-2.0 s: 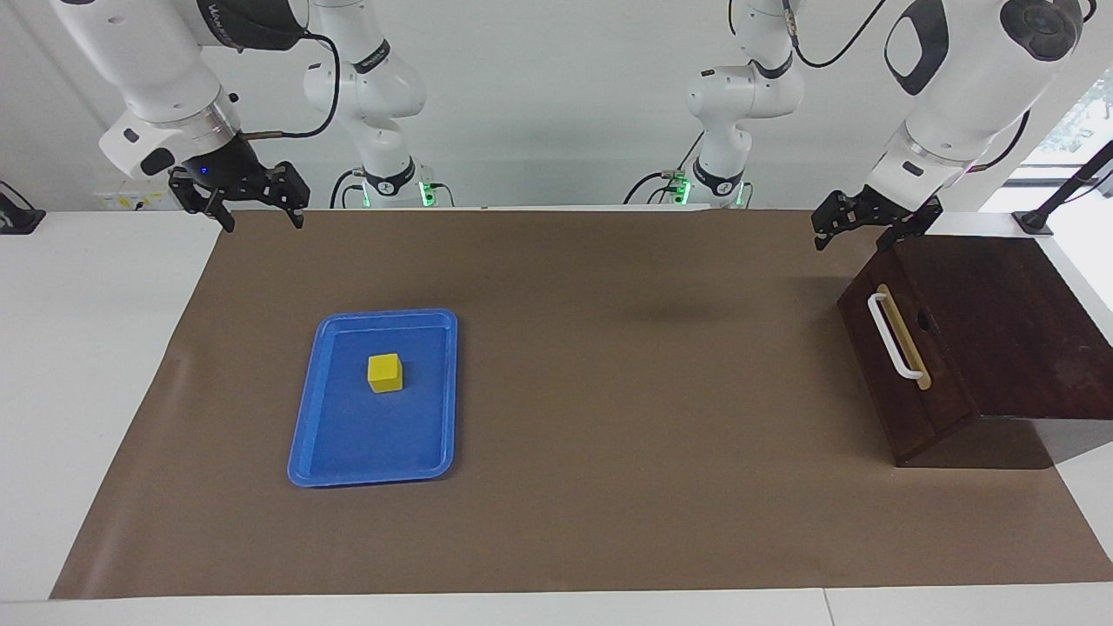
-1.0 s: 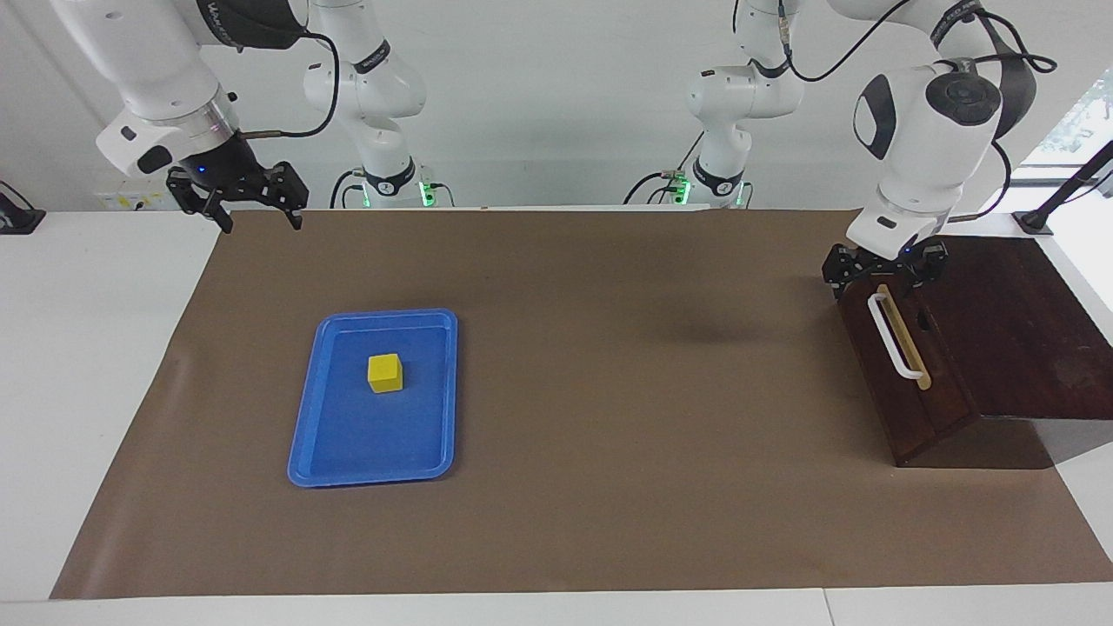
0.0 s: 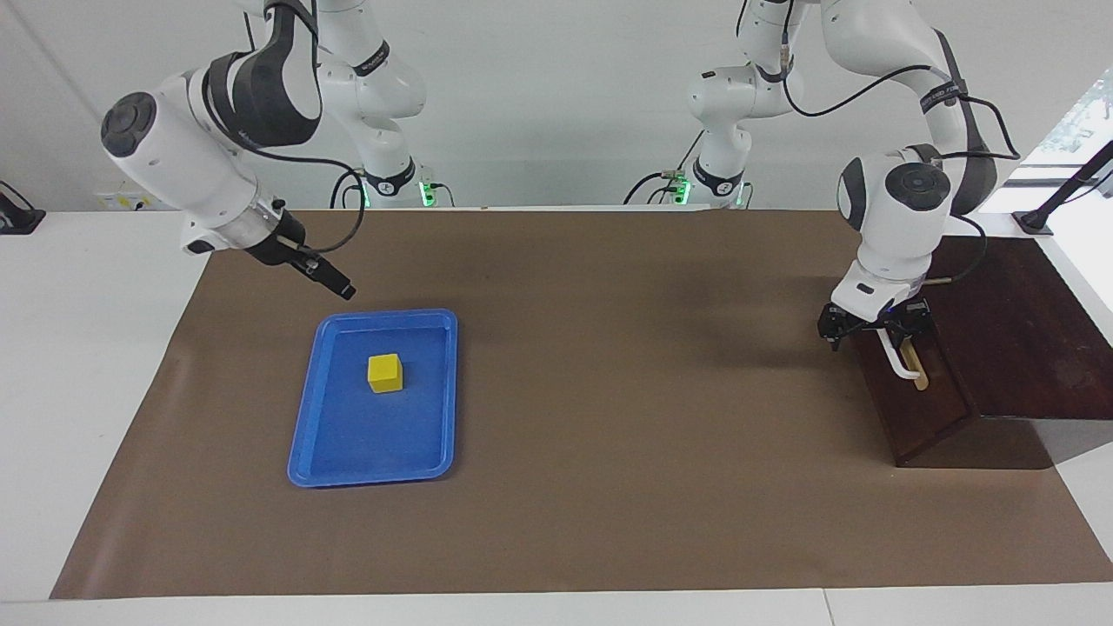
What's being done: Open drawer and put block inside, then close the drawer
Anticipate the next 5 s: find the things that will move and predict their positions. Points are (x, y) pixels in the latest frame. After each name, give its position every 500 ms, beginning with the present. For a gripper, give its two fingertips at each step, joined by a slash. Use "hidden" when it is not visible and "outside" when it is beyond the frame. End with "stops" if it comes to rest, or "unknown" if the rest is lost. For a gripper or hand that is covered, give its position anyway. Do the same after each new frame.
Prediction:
yellow block: (384, 372) (384, 372) (384, 372) (384, 372) (384, 372) (384, 372) (386, 372) (385, 375) (417, 365) (506, 339) (590, 317)
wooden drawer with white handle: (958, 341) (899, 341) (892, 341) (891, 341) (888, 341) (883, 342) stops
robot's left gripper: (837, 348)/(893, 345) (767, 350)/(821, 346) (738, 345)/(792, 343) (760, 343)/(815, 338) (766, 346)/(820, 342) (749, 350)/(801, 344) (744, 349)/(796, 342) (752, 320)/(805, 307) (746, 304)/(776, 271) (734, 312)/(721, 267) (659, 343)/(633, 299)
robot's right gripper: (316, 272)/(350, 295) (356, 321)/(369, 355) (371, 341)/(376, 379) (379, 346)/(382, 386) (378, 353)/(380, 393) (379, 354)/(381, 393) (384, 363)/(386, 387) (383, 365)/(384, 389) (416, 353)/(418, 380) (503, 326)/(508, 353) (581, 304)/(589, 330)

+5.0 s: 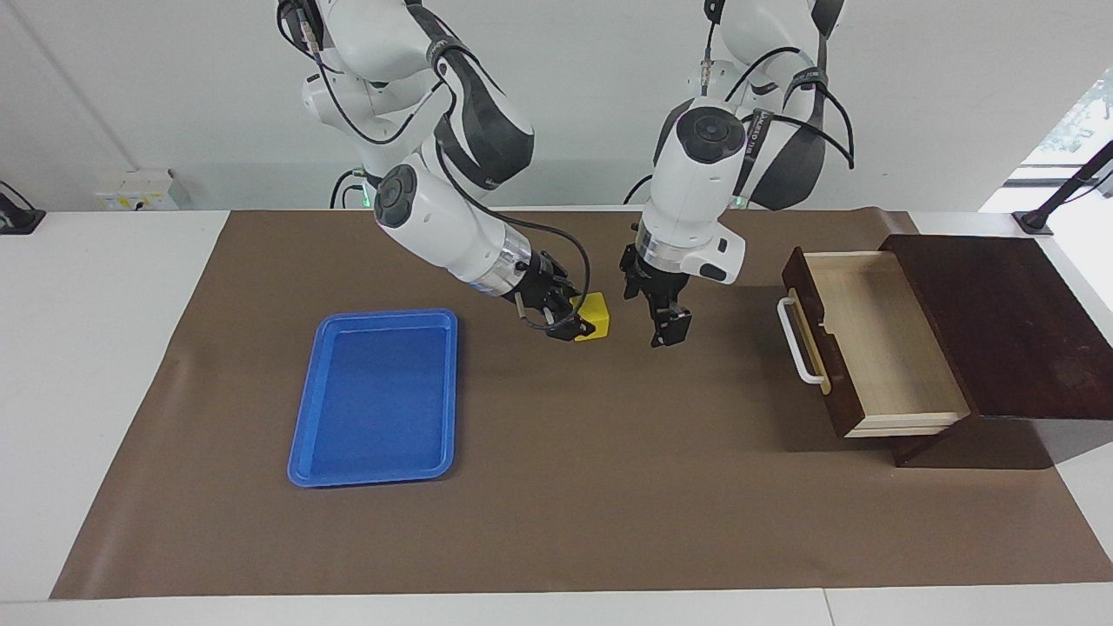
yellow block: (590, 317) (595, 315) (593, 315) (591, 317) (588, 317) (583, 313) (689, 306) (868, 297) (873, 319) (861, 325) (854, 323)
robot's left gripper: (659, 343)/(633, 299) (625, 336)/(598, 294) (610, 331)/(590, 295) (611, 332)/(596, 307) (608, 334)/(594, 309) (602, 330)/(589, 305) (708, 324)/(694, 296) (887, 314)/(870, 286) (905, 337)/(890, 311) (875, 341)/(862, 315) (858, 331)/(835, 286)
robot's right gripper: (581, 304)/(589, 330) (587, 303)/(595, 328) (586, 303)/(593, 329) (583, 304)/(590, 330) (580, 306)/(588, 331) (571, 297)/(581, 342) (570, 297)/(580, 343) (549, 304)/(556, 352) (462, 292)/(473, 339) (367, 273)/(398, 307) (270, 254)/(325, 263)

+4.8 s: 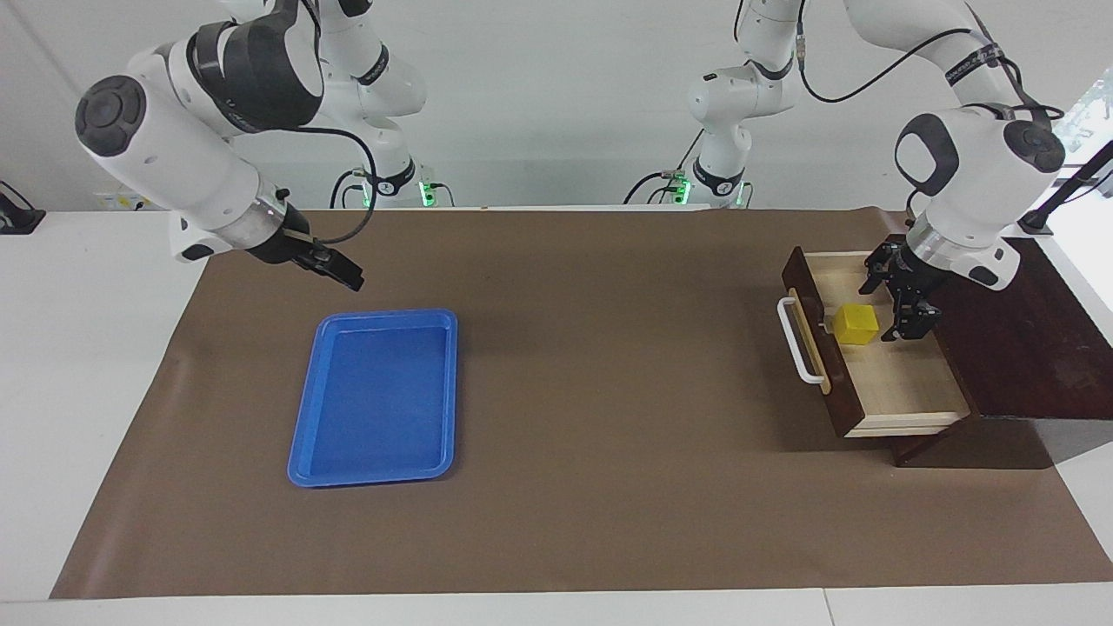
wooden drawer with white handle: (878, 343) (878, 343) (884, 343) (924, 341) (951, 341) stops
robot's left gripper: (888, 337)/(866, 296) (789, 342)/(772, 297) (831, 353)/(813, 309) (883, 349)/(862, 305) (915, 345)/(893, 302) (923, 343)/(902, 299) (875, 307)/(879, 263) (837, 257)/(874, 232) (820, 265)/(871, 254) (814, 248)/(869, 244) (809, 246)/(865, 243)
robot's right gripper: (312, 265)/(358, 285) (228, 229)/(292, 229) (228, 246)/(293, 242) stops

